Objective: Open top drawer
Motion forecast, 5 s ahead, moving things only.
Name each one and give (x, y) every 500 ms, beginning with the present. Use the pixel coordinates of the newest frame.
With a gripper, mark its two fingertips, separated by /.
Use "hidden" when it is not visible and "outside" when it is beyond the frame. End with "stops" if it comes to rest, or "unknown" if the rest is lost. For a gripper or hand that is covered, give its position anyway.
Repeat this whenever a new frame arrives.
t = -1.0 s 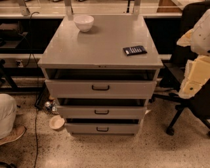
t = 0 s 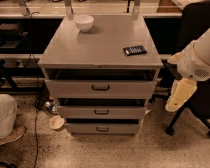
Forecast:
robot gripper with yellow fingers: (168, 61)/(170, 109) (160, 68)/(161, 114) (154, 77)/(154, 120) (146, 79)/(144, 118) (136, 75)/(135, 110) (135, 74)/(134, 109) (135, 73)/(133, 106) (134, 76)/(132, 104) (133, 79)/(131, 98) (133, 84)/(131, 95) (133, 85)/(131, 97)

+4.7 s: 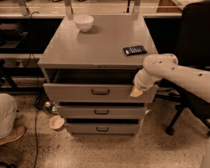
gray drawer with black handle: (100, 86) (100, 88) (100, 90) (100, 93) (100, 95) (100, 96) (99, 99) (99, 100) (99, 101) stops
robot gripper with yellow fingers: (133, 84)/(131, 95) (133, 85)/(131, 97) (134, 90)/(132, 102) (134, 96)/(133, 107) (135, 99)/(134, 111) (136, 100)/(135, 113) (138, 106)/(137, 120) (139, 108)/(137, 122) (140, 110)/(138, 125) (140, 113)/(138, 126) (140, 113)/(138, 126)

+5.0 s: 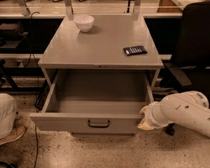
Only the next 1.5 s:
robot gripper with yellow fingers: (140, 113)/(138, 126) (149, 102)/(146, 126) (158, 91)/(154, 126) (165, 83)/(159, 126)

